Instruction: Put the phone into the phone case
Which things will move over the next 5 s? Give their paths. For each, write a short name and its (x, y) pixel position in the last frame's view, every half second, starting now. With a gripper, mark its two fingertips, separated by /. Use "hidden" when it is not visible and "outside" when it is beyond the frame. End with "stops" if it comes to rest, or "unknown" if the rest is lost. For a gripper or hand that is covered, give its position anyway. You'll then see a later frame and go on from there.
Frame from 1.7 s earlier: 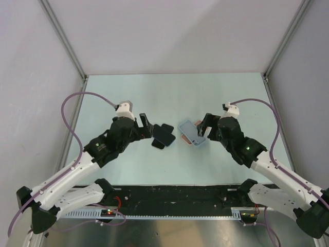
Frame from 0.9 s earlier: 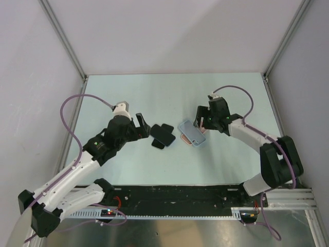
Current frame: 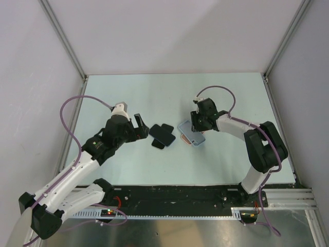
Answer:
light blue phone case: (192, 133) (187, 134) (184, 148) (181, 170) (180, 172) (180, 172) (182, 172) (182, 167) (182, 160) stops
robot's left gripper: (131, 132)/(148, 128) (134, 135)/(151, 131) (139, 137)/(155, 135) (144, 144)/(158, 143) (158, 154)/(169, 158) (168, 156)/(175, 160) (173, 159)/(174, 160) (171, 155)/(171, 155) (166, 157)/(168, 157) (151, 148)/(162, 140) (147, 135)/(158, 125)
robot's right gripper: (193, 129)/(198, 128) (196, 130)/(196, 130) (189, 143)/(189, 143) (186, 166)/(187, 166) (187, 155)/(201, 150) (202, 141)/(217, 140) (204, 142)/(219, 142) (204, 142)/(218, 142) (203, 142)/(217, 143) (202, 140)/(217, 141) (202, 140)/(216, 142)

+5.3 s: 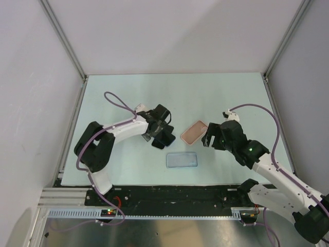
robot's left gripper: (150, 136)/(161, 126) (151, 136)/(162, 126) (152, 136)/(163, 126) (151, 136)/(161, 126) (150, 135)/(159, 125) (150, 134)/(159, 124) (150, 133)/(159, 125) (146, 136)/(158, 128) (142, 130)/(151, 126) (145, 131)/(149, 129) (147, 130)/(150, 129)
robot's right gripper: (203, 139)/(217, 141) (203, 140)/(217, 142) (203, 140)/(217, 142) (202, 139)/(216, 142) (201, 140)/(215, 142) (201, 140)/(215, 142) (195, 140)/(208, 142) (175, 143)/(185, 145) (169, 141)/(177, 144) (167, 142)/(173, 145) (164, 142)/(169, 145)

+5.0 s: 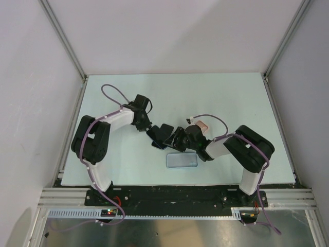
black phone: (159, 137) (159, 137) (159, 136) (162, 135) (168, 131) (185, 120) (200, 129) (204, 129) (209, 129) (211, 141) (203, 157)
light blue phone case: (182, 160) (182, 160) (182, 160) (182, 160) (182, 160) (182, 160) (182, 160) (183, 160) (186, 156) (185, 147) (183, 146)
robot's left gripper: (147, 130)/(150, 129) (148, 130)/(150, 129) (147, 131)/(148, 131) (149, 133)/(149, 133) (150, 138)/(152, 137) (156, 153)/(162, 152) (165, 157)/(171, 157) (168, 157)/(171, 157) (174, 146)/(174, 146) (181, 133)/(181, 133) (187, 131)/(187, 131)
robot's right gripper: (164, 142)/(168, 145) (164, 142)/(167, 144) (164, 141)/(167, 143) (163, 139)/(165, 140) (164, 135)/(164, 135) (185, 120)/(185, 120) (201, 130)/(201, 130) (204, 131)/(204, 131) (208, 129)/(209, 129) (212, 141)/(212, 141) (203, 159)/(204, 159)

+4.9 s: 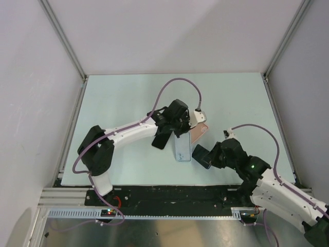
black phone: (204, 156) (199, 161) (209, 151) (219, 139) (219, 137) (219, 136) (216, 135) (206, 139) (198, 154) (194, 161) (187, 164)
light blue phone case: (183, 146) (185, 149) (185, 148) (186, 148) (186, 148) (186, 148) (178, 142) (177, 160) (180, 167) stops
robot's left gripper: (187, 131)/(187, 131) (195, 135)/(196, 138) (167, 132)/(178, 132) (164, 153)/(172, 148) (168, 157)/(174, 153) (171, 156)/(173, 155) (161, 147)/(161, 147) (165, 152)/(165, 152) (169, 153)/(171, 156) (159, 141)/(166, 143) (157, 152)/(157, 152)
robot's right gripper: (203, 158)/(204, 159) (199, 163)/(200, 163) (214, 155)/(214, 155) (219, 141)/(220, 141) (220, 139)/(220, 139) (220, 138)/(220, 139) (217, 137)/(218, 137) (207, 141)/(207, 141) (199, 156)/(200, 156) (196, 164)/(197, 164) (189, 166)/(189, 166)

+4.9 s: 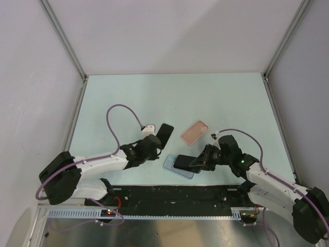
black phone: (188, 164) (183, 166) (180, 165) (178, 164) (180, 166) stops
robot's left gripper: (156, 152)/(156, 152) (162, 156)/(162, 156) (166, 158)/(166, 158) (165, 158)/(165, 158) (165, 159)/(165, 159) (166, 159)/(166, 159) (166, 159)/(166, 159) (166, 160)/(166, 160) (168, 159)/(168, 159) (168, 159)/(168, 159) (170, 158)/(170, 158)
robot's right gripper: (190, 165)/(190, 165) (185, 167)/(185, 167) (182, 167)/(183, 167) (179, 166)/(179, 166) (182, 167)/(187, 169) (187, 166)/(194, 169) (192, 166)/(199, 168) (195, 166)/(201, 168) (193, 165)/(201, 167) (190, 167)/(195, 169) (188, 167)/(192, 169)

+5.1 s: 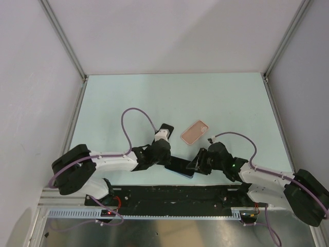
black phone: (179, 167) (176, 164) (176, 160) (174, 157) (169, 155) (165, 156) (164, 155) (165, 155) (173, 150) (203, 135) (216, 139)
light blue phone case: (179, 167) (176, 164) (176, 161) (173, 157) (168, 156) (164, 156) (163, 156) (163, 157) (164, 158) (172, 154) (181, 168)
robot's left gripper: (170, 158)/(170, 158) (164, 156)/(169, 156) (157, 162)/(163, 160) (156, 163)/(161, 161) (160, 162)/(165, 160) (160, 163)/(164, 161) (160, 164)/(164, 163) (161, 162)/(164, 161) (162, 158)/(163, 157) (180, 145)/(181, 146) (179, 168)/(180, 169)
robot's right gripper: (186, 167)/(190, 169) (180, 162)/(180, 163) (181, 159)/(181, 159) (180, 156)/(180, 157) (173, 156)/(173, 156) (170, 156)/(170, 156) (169, 155)/(169, 155) (169, 155)/(169, 155) (177, 155)/(177, 156) (213, 132)/(213, 133) (219, 142)/(219, 142)

